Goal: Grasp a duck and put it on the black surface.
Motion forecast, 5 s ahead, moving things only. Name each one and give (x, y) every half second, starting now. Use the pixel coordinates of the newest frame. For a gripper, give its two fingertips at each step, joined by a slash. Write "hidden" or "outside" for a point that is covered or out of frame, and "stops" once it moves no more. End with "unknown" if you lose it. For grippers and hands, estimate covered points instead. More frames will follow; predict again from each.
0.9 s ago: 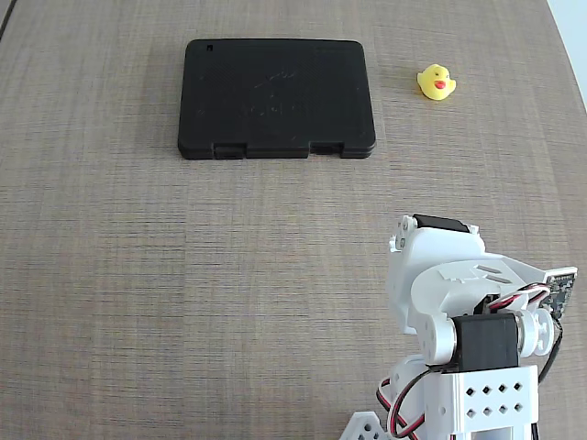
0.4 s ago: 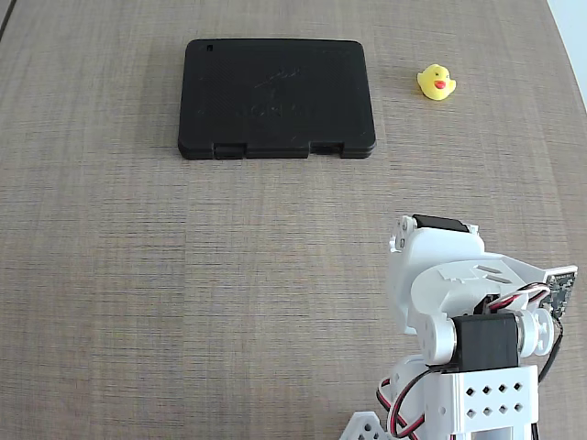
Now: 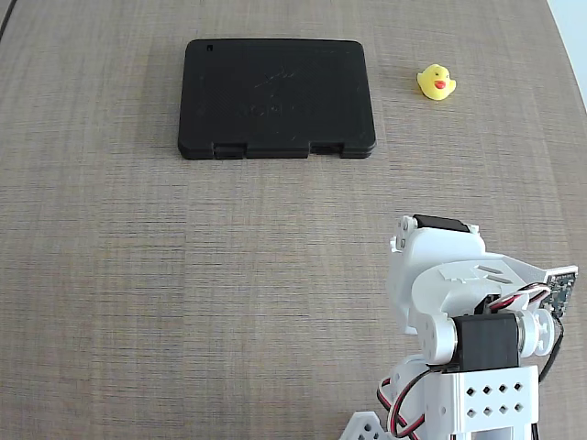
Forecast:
yellow rubber duck: (437, 82) (437, 82) (437, 82) (437, 82) (437, 82) (437, 82) (436, 86) (436, 93) (415, 95) (326, 75) (292, 66)
gripper: (402, 231)/(402, 231) (427, 186)/(438, 150) (426, 124)/(435, 86) (443, 81)/(451, 48) (430, 103)/(437, 73) (429, 97)/(437, 66) (428, 99)/(433, 81) (429, 97)/(431, 88) (417, 91)/(418, 81) (320, 87)/(319, 77) (291, 74)/(291, 64)

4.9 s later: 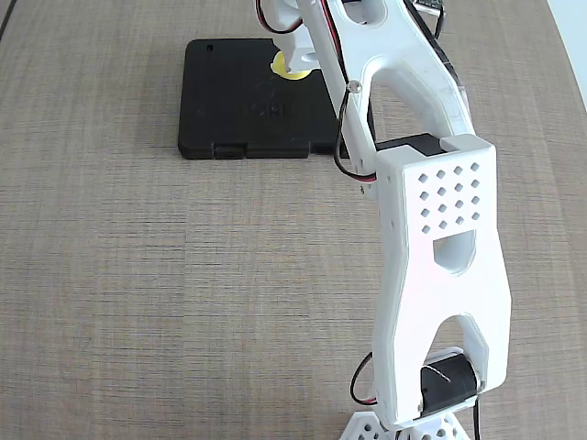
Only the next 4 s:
yellow rubber duck: (293, 61) (291, 82) (291, 75) stops
gripper: (292, 67)/(291, 57) (291, 88)/(290, 76) (302, 88)/(301, 50) (416, 76)/(424, 33) (451, 195)/(451, 194) (439, 202)/(439, 202) (419, 224)/(419, 224) stops

